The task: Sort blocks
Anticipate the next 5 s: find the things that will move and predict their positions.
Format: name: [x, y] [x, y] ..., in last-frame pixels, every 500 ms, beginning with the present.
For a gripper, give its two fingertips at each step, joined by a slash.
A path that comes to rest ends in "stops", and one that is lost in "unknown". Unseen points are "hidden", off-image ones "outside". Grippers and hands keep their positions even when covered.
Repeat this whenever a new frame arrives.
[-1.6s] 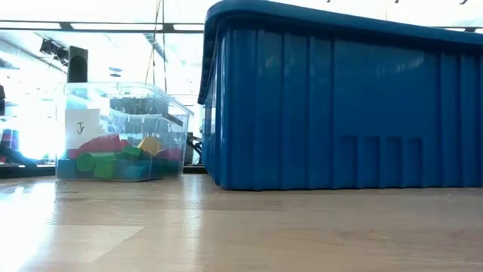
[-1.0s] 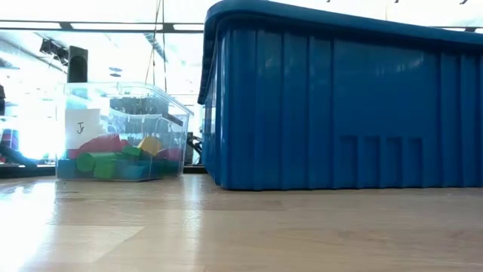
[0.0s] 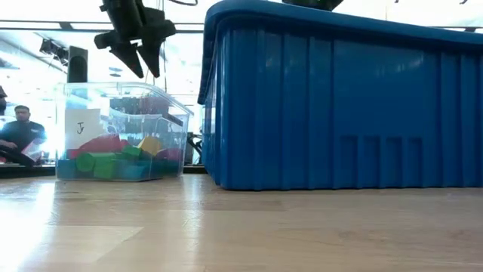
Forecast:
large blue plastic bin: [352, 100] [352, 100] [352, 100] [345, 100] [341, 100] stops
red block: [155, 107] [159, 126] [164, 146] [165, 153] stops
robot's left gripper: [143, 77]/[158, 77] [180, 47]/[198, 37] [194, 40]/[210, 28] [196, 44]/[213, 33] [196, 44]/[213, 32] [196, 44]/[213, 32] [198, 42]/[214, 30] [199, 45]/[216, 33] [211, 14]/[227, 0] outside outside
robot's right gripper: [270, 42]/[274, 49] [265, 72]/[271, 76] [240, 121]/[249, 123] [235, 150]/[245, 151] [252, 161]/[259, 160] [253, 156]/[259, 155] [251, 168]/[258, 167] [252, 154]/[255, 153] [254, 77]/[256, 80] outside/[248, 9] outside

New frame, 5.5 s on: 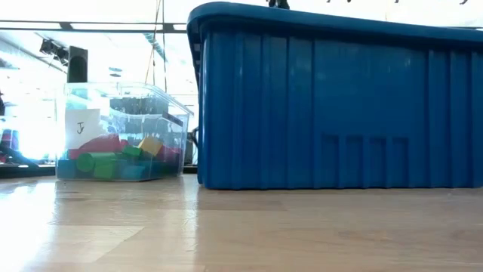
robot's left gripper: outside outside outside outside outside [214, 23]/[221, 22] [191, 49]/[196, 48] [190, 51]/[201, 50] [184, 53]/[192, 55] stops
robot's right gripper: outside outside outside outside outside [273, 0]/[272, 17] [270, 43]/[271, 56] [288, 91]/[285, 95] [292, 100]/[289, 104] [359, 138]/[346, 147] [349, 177]/[341, 175]

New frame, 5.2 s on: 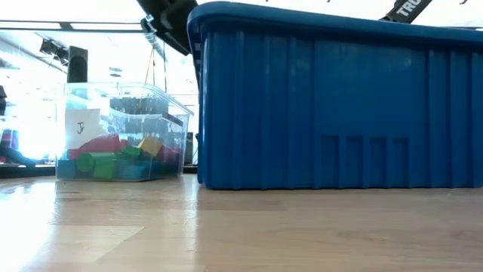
large blue plastic bin: [341, 100] [341, 100] [341, 100] [341, 100] [344, 100] [342, 92] [338, 56] [333, 33] [330, 25] [331, 40] [333, 85]
robot's left gripper: [188, 54]/[197, 55] [193, 51]/[202, 50] [229, 22]/[233, 4] [255, 22]/[255, 1] [264, 24]/outside [257, 59]/[257, 51] outside outside outside outside [241, 37]/[242, 28]
robot's right gripper: [348, 180]/[342, 178] [323, 127]/[323, 127] [353, 41]/[344, 53] [446, 27]/[413, 45] [441, 75]/[411, 81] [420, 77]/[400, 82] [413, 13]/[403, 20] outside outside outside [394, 46]/[386, 51]

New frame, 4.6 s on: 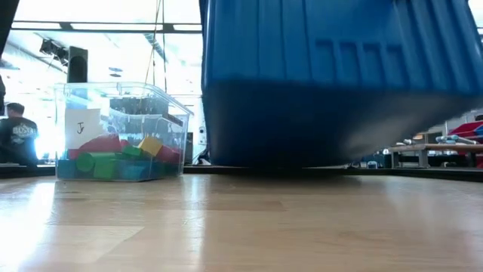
large blue plastic bin: [331, 43] [333, 96] [334, 100] [335, 104] [335, 105] [335, 105] [337, 105] stops
robot's left gripper: outside [243, 46]/[244, 39] [245, 47]/[247, 29] [226, 4]/outside [220, 42]/[220, 37] [217, 42]/[218, 36] [220, 40]/[222, 34] [221, 39]/[223, 33] stops
robot's right gripper: outside/[385, 0] [396, 58]/[388, 63] [413, 36]/[388, 52] [331, 24]/[327, 29] [336, 144]/[329, 142] [330, 159]/[325, 158] [307, 138]/[317, 138] [304, 164]/[316, 164] [308, 162]/[319, 159] [303, 157]/[315, 156] [294, 169]/[304, 167]

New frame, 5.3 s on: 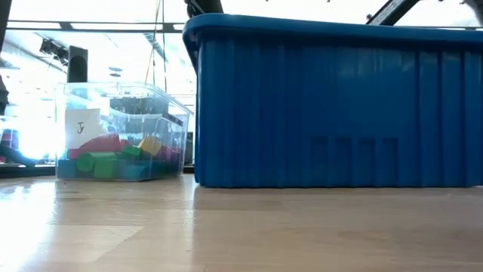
red cylinder block: hidden hidden hidden hidden hidden hidden [298, 21] [302, 16] [308, 8] hidden hidden
robot's left gripper: [223, 38]/[225, 32] [224, 38]/[225, 31] [226, 37]/[228, 30] [231, 34]/[232, 27] [231, 33]/[233, 26] [239, 28]/[242, 21] [273, 6]/outside [300, 3]/[296, 1] outside [299, 8]/[299, 5] [226, 23]/[227, 20]
robot's right gripper: [292, 145]/[297, 142] [329, 162]/[322, 159] [331, 168]/[324, 163] [324, 155]/[326, 149] [328, 176]/[330, 172] [308, 134]/[310, 135] [300, 34]/[295, 43] [305, 6]/[296, 19] outside/[295, 8] outside/[288, 16] [288, 14]/[283, 40]

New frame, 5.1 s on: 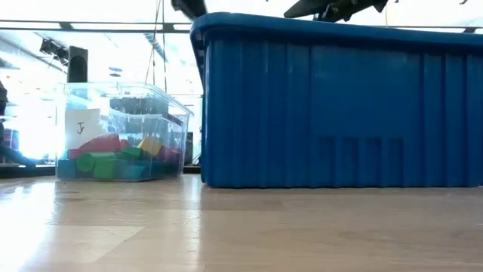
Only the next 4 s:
red cylinder block: hidden [144, 76] [131, 142] stops
robot's left gripper: [210, 31]/[212, 28] [148, 81]/[153, 81] [141, 94]/[153, 93] [148, 90]/[160, 89] [149, 90]/[161, 89] [153, 89]/[165, 87] [157, 87]/[170, 85] [196, 51]/[207, 46] outside
robot's right gripper: [285, 16]/[282, 40] [276, 17]/[278, 37] [264, 45]/[273, 56] [256, 110]/[268, 113] [264, 153]/[275, 152] [267, 167]/[278, 165] [272, 149]/[276, 149] [255, 70]/[258, 75] [241, 8]/[241, 18]

